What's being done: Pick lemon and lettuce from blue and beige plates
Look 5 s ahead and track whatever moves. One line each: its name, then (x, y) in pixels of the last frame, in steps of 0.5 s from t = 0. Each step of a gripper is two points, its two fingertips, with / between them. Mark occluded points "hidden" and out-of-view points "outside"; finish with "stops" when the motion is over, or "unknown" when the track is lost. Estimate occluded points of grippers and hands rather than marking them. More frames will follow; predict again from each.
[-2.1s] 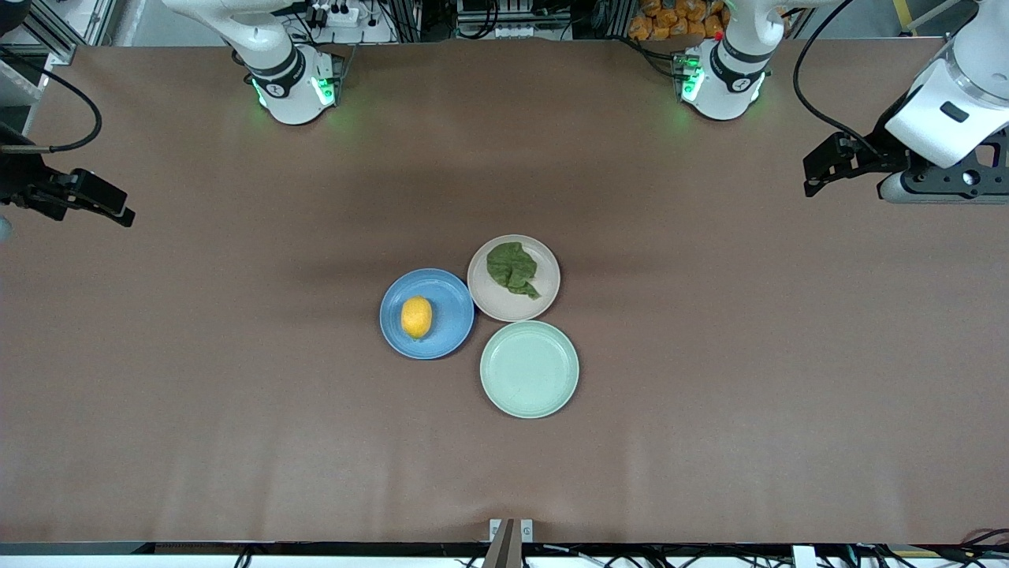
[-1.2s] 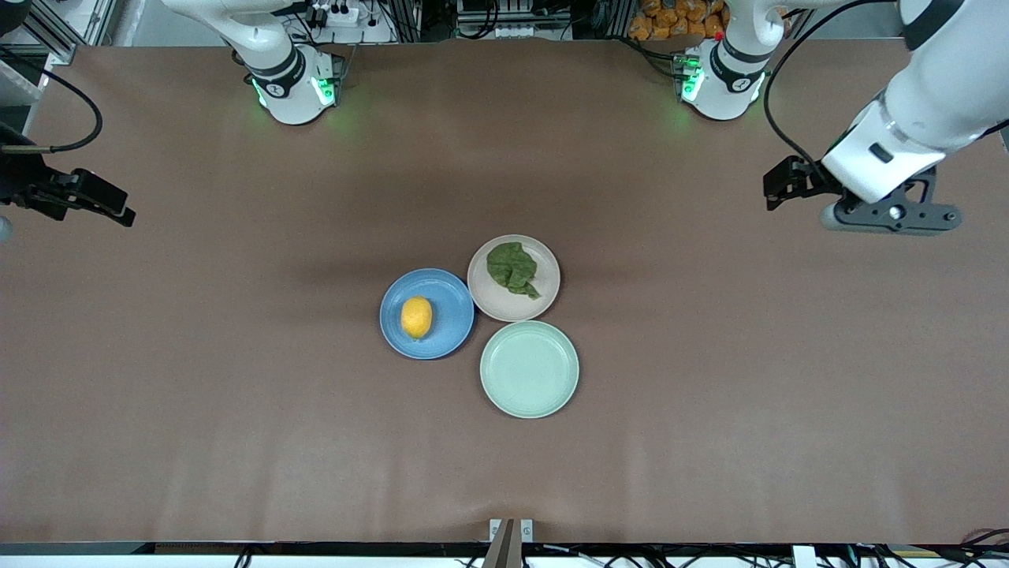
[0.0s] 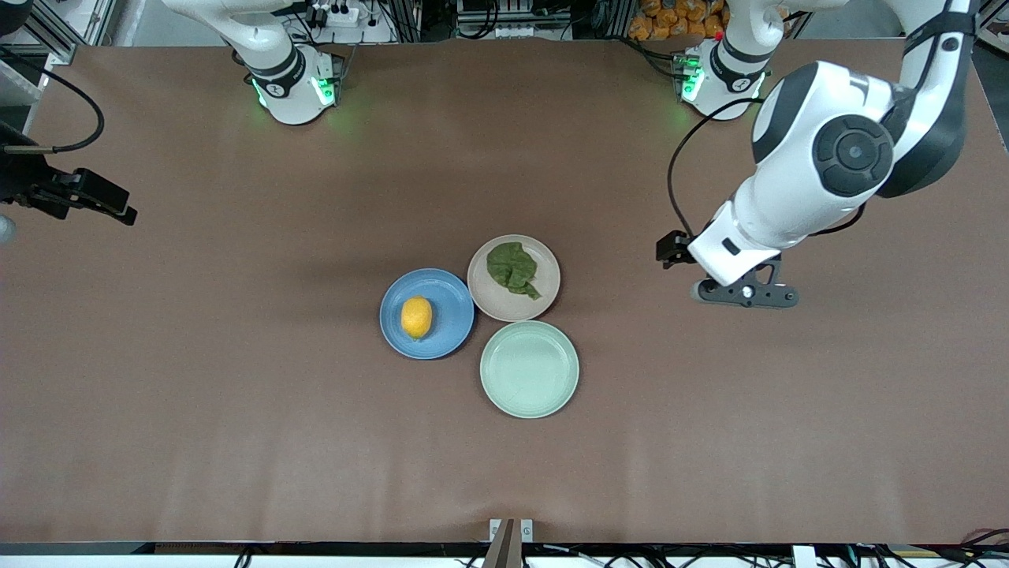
robot's left gripper: (668, 264)/(723, 268) (609, 271)/(661, 276) (551, 277)/(599, 277) (513, 287)/(557, 283) (501, 284)/(544, 283) (494, 272)/(535, 273) (495, 270)/(535, 271) (492, 270)/(524, 272) (500, 273)/(512, 274) (502, 277)/(504, 277) (520, 282)/(522, 282)
robot's right gripper: (71, 214)/(132, 219) (72, 214)/(134, 219) (97, 222)/(158, 225) (160, 255)/(218, 258) (255, 292)/(305, 299) (315, 306)/(360, 318) (355, 311)/(397, 325) (383, 308)/(421, 323) stops

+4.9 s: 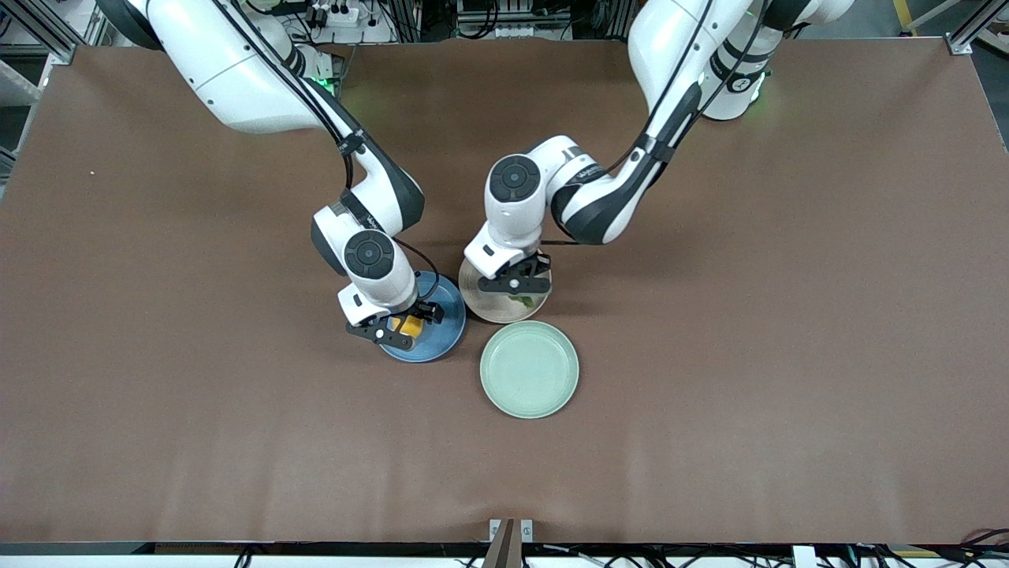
yellow lemon: (407, 325) (405, 326) (402, 327) (376, 327) (321, 324) (261, 318) (233, 311) (242, 305) (258, 309) (269, 307) (268, 303)
green lettuce leaf: (515, 281) hidden hidden (699, 355) (717, 364) (708, 365) stops
robot's left gripper: (514, 279)/(516, 279) (555, 307)/(557, 307) (627, 345)/(630, 345) (698, 366)/(700, 366) (716, 370)/(734, 369) (709, 351)/(753, 347) (720, 309)/(767, 306) (731, 286)/(786, 284) (750, 273)/(809, 273) (782, 238)/(847, 240) (816, 199)/(883, 200)
robot's right gripper: (389, 308)/(429, 319) (388, 311)/(425, 321) (393, 316)/(419, 323) (372, 315)/(400, 323) (301, 317)/(332, 321) (240, 313)/(271, 313) (214, 305)/(244, 301) (232, 300)/(260, 297) (248, 305)/(275, 302) (234, 301)/(275, 296) (177, 302)/(224, 297)

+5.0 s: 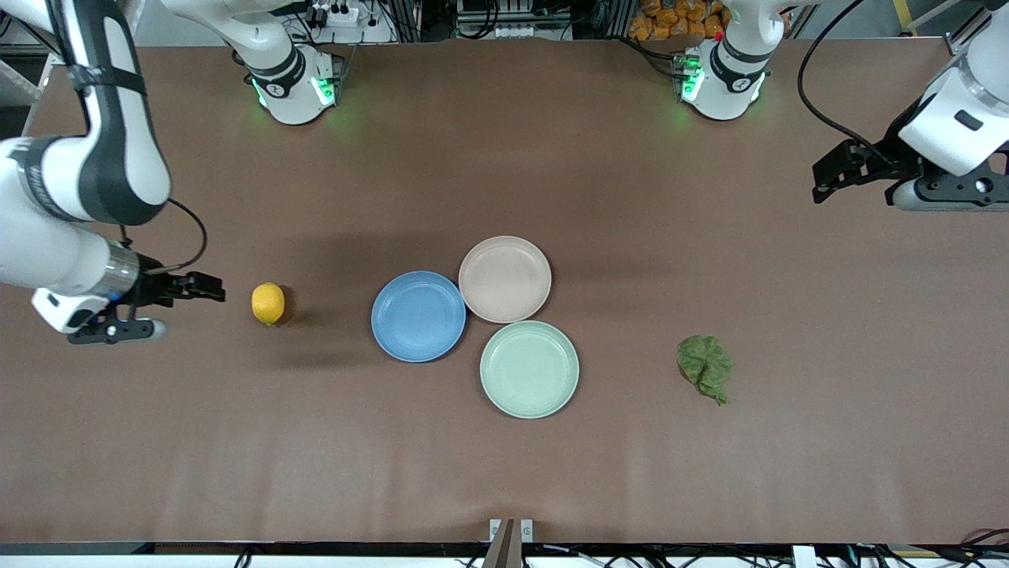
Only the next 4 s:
robot's right gripper: (175, 302)/(223, 297) (127, 287)/(178, 287) (91, 273)/(147, 276) (74, 245)/(133, 247) (87, 233)/(150, 236) (76, 227)/(141, 229) (74, 225)/(141, 228) (81, 217)/(146, 219) (82, 217)/(147, 219)

